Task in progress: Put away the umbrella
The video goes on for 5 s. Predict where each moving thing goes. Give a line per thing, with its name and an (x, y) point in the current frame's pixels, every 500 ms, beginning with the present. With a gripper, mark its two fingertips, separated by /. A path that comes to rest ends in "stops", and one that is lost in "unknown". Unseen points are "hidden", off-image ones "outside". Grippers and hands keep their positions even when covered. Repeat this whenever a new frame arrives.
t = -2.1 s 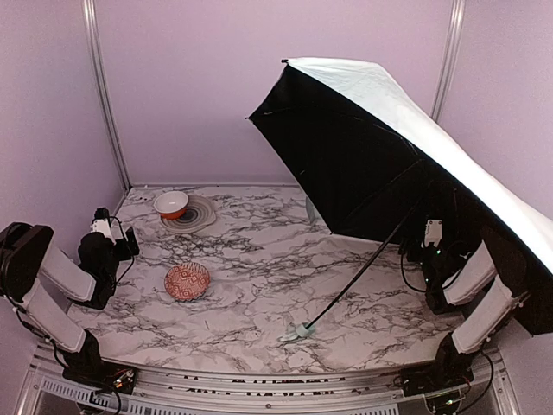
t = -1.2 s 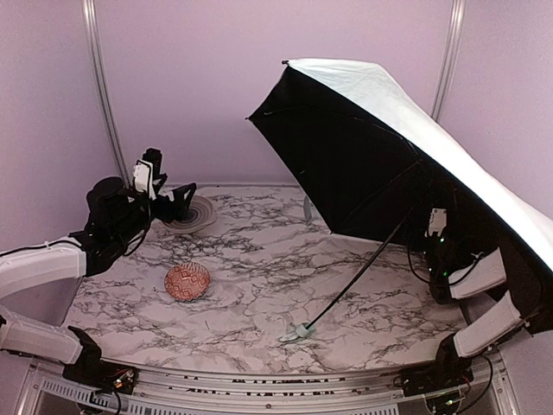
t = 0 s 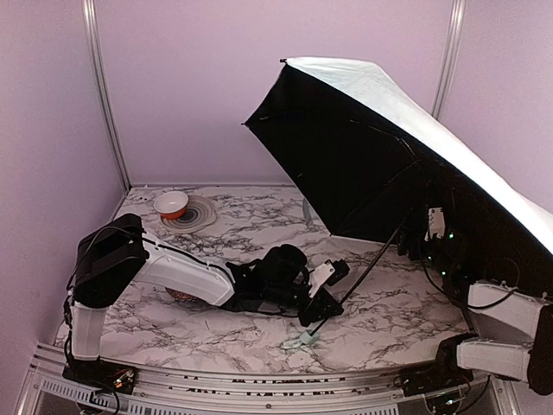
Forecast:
mint and black umbrella: (404, 177) (389, 137) (370, 123) (370, 124) (370, 126) (369, 129) (367, 138) (362, 144) (354, 146) (337, 122) (327, 113)
robot's left gripper: (339, 308)/(340, 310) (332, 273)/(333, 274) (319, 263)/(320, 264) (318, 264)/(319, 264) (318, 264)/(319, 264) (317, 262)/(318, 263) (317, 261)/(318, 262) (313, 258)/(315, 259) (303, 232)/(322, 242) (318, 222)/(331, 231) (329, 227)/(333, 229)
robot's right gripper: (395, 228)/(423, 224) (395, 197)/(421, 195) (382, 119)/(392, 132) (374, 122)/(382, 138) (371, 127)/(378, 140) (368, 132)/(370, 136) (358, 127)/(369, 139) (353, 142)/(358, 144) (346, 140)/(348, 141) (335, 103)/(336, 104) (332, 95)/(333, 96)

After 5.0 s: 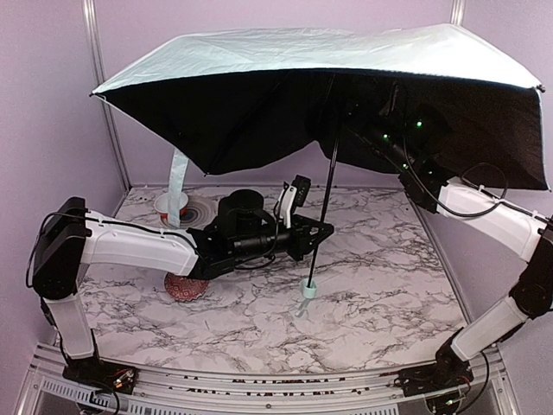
mint and black umbrella: (327, 112) (320, 114) (322, 111) (322, 110) (323, 115) (337, 140) (374, 186) (324, 229) (318, 217) (361, 147) (382, 151)
robot's left gripper: (330, 228)/(331, 229) (331, 227)/(332, 228) (328, 227)/(329, 227) (330, 226)/(331, 227) (331, 228)/(332, 228) (323, 242)/(324, 242) (323, 250)/(324, 250) (327, 207)/(328, 207) (316, 218)/(324, 222) (303, 256)/(313, 269) (269, 257)/(275, 282)
robot's right gripper: (332, 95)/(332, 96) (329, 92)/(337, 96) (341, 87)/(359, 94) (325, 89)/(346, 95) (328, 89)/(334, 91) (332, 111)/(338, 111) (332, 140)/(337, 139) (309, 193)/(314, 191) (314, 186)/(319, 185) (378, 107)/(383, 106) (380, 122)/(382, 117)

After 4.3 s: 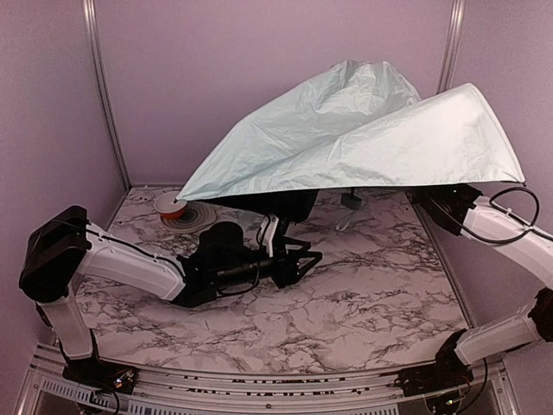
mint and black umbrella: (354, 145) (375, 150) (396, 154) (403, 156) (401, 155) (398, 162) (398, 193) (385, 212) (363, 224) (334, 230) (307, 240)
robot's left gripper: (309, 246)/(320, 255) (282, 258)/(288, 282) (249, 262)/(257, 296) (276, 255)/(284, 287) (315, 267)/(320, 296) (327, 263)/(333, 291) (275, 185)/(292, 225) (288, 156)/(310, 181) (296, 180)/(306, 192) (272, 196)/(283, 207) (256, 204)/(267, 216)
robot's right gripper: (356, 121)/(362, 121) (386, 105)/(389, 102) (378, 123)/(380, 119) (372, 103)/(372, 98) (372, 96)/(372, 92) (369, 104)/(370, 100) (346, 160)/(346, 155) (313, 187)/(313, 181) (298, 202)/(299, 191) (319, 225)/(330, 197) (421, 167)/(451, 158)

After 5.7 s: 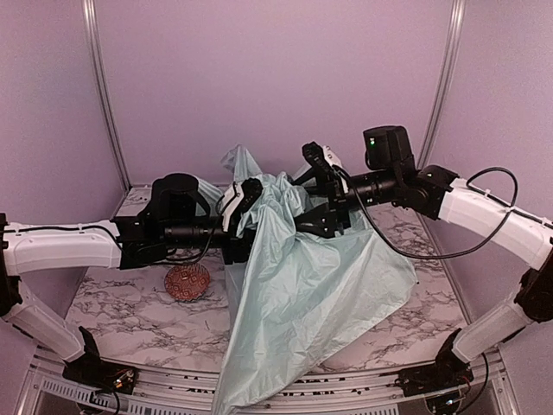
mint and black umbrella: (302, 273) (298, 272) (301, 270) (308, 265) (316, 241) (321, 218) stops
robot's left gripper: (273, 225)/(279, 241) (276, 227)/(283, 243) (268, 216)/(280, 234) (249, 209)/(269, 242) (250, 222)/(262, 254) (235, 242)/(253, 268) (226, 229)/(239, 253) (227, 230)/(241, 255) (233, 234)/(245, 257) (233, 234)/(246, 259) (241, 259)/(242, 259)
robot's right gripper: (289, 225)/(288, 190) (285, 228)/(284, 215) (297, 217)/(297, 215) (309, 214)/(310, 213) (338, 175)/(339, 175) (344, 172)/(345, 172) (340, 170)/(341, 170) (340, 170)/(341, 170) (340, 170)/(341, 169) (339, 170)/(340, 170) (328, 175)/(329, 174)

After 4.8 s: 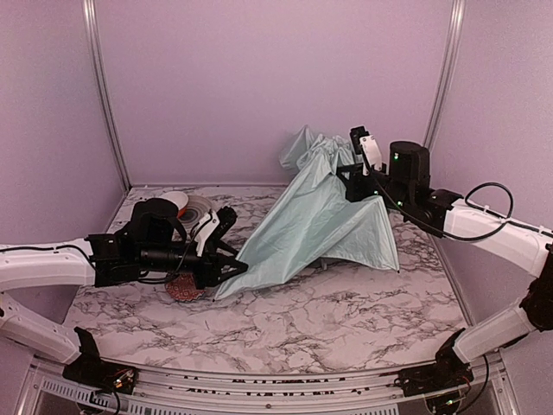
mint and black umbrella: (319, 219) (315, 221) (310, 214) (314, 228) (318, 243) (321, 258) (319, 273) (316, 284) (318, 284) (306, 291) (296, 306)
robot's left gripper: (241, 256)/(247, 267) (243, 259)/(243, 259) (245, 242)/(245, 242) (240, 239)/(240, 239) (242, 242)/(242, 242) (252, 235)/(252, 235) (262, 234)/(262, 234) (269, 227)/(269, 227) (269, 229)/(269, 229) (273, 234)/(273, 234) (299, 258)/(299, 258)
robot's right gripper: (337, 170)/(338, 170) (314, 183)/(315, 182) (315, 192)/(321, 185) (335, 201)/(354, 184) (330, 203)/(353, 195) (335, 178)/(359, 173) (273, 231)/(293, 217) (291, 207)/(313, 195) (337, 224)/(366, 224) (332, 255)/(348, 258) (298, 268)/(306, 270)

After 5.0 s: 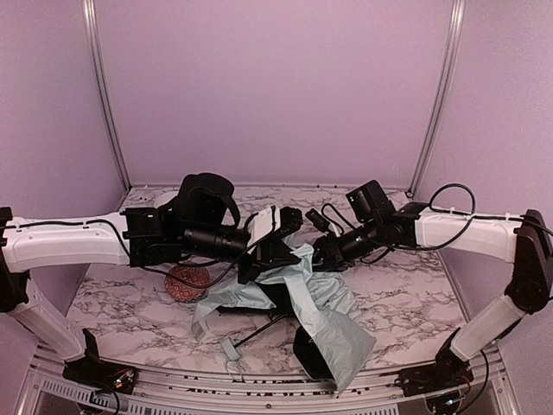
mint and black umbrella: (296, 308) (299, 309) (298, 311) (296, 309) (295, 306) (297, 297) (301, 279) (300, 272) (297, 275) (292, 272) (291, 266)
robot's left gripper: (299, 258)/(299, 258) (301, 267)/(301, 267) (284, 270)/(296, 288) (269, 190)/(285, 208) (262, 251)/(265, 254) (259, 282)/(259, 282) (266, 272)/(275, 274) (237, 227)/(256, 236) (227, 265)/(249, 267) (273, 290)/(288, 290) (276, 274)/(291, 273)
robot's right gripper: (298, 268)/(306, 270) (313, 255)/(325, 257) (334, 239)/(353, 241) (338, 257)/(358, 258) (310, 304)/(329, 305) (305, 288)/(318, 290) (288, 252)/(306, 252) (347, 208)/(372, 212) (345, 261)/(361, 268) (290, 270)/(303, 276) (292, 244)/(308, 248)

